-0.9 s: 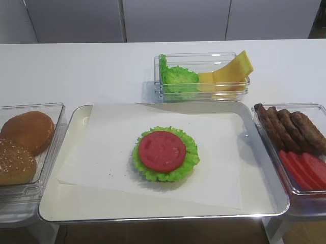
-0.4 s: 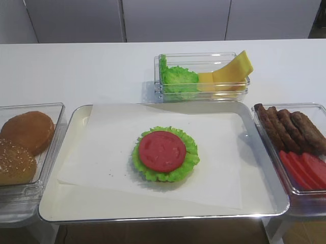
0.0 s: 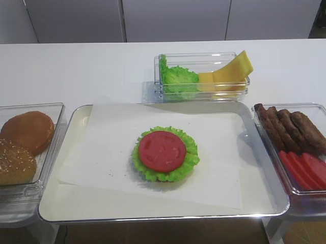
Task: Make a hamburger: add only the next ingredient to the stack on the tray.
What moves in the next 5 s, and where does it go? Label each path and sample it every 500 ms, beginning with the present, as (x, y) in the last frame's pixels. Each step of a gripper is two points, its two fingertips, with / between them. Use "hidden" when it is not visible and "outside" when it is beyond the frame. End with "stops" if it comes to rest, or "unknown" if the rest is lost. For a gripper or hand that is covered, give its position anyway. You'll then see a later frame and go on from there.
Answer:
brown meat patty: (269, 128) (269, 128) (269, 128) (269, 128) (269, 128) (269, 128) (270, 126) (271, 120) (274, 106) (268, 82) (201, 117)
robot's right gripper: outside outside outside outside (259, 100)/(284, 96) (250, 114)/(268, 110) (253, 116)/(265, 113) (256, 116)/(263, 114) (269, 86)/(278, 85) (260, 63)/(269, 61) (183, 103)/(191, 99)

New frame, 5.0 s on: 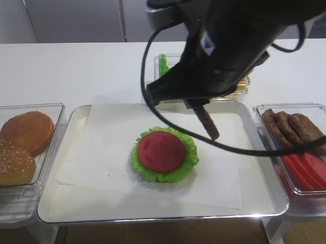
brown meat patty: (203, 117) (178, 120) (176, 128) (174, 135) (164, 148) stops
robot's right gripper: (188, 101)/(196, 98) (163, 108)/(170, 104) (161, 120)/(168, 117) (159, 124)/(166, 120) (146, 133)/(169, 122) (163, 112)/(193, 101) (269, 71)/(302, 69) outside outside stops

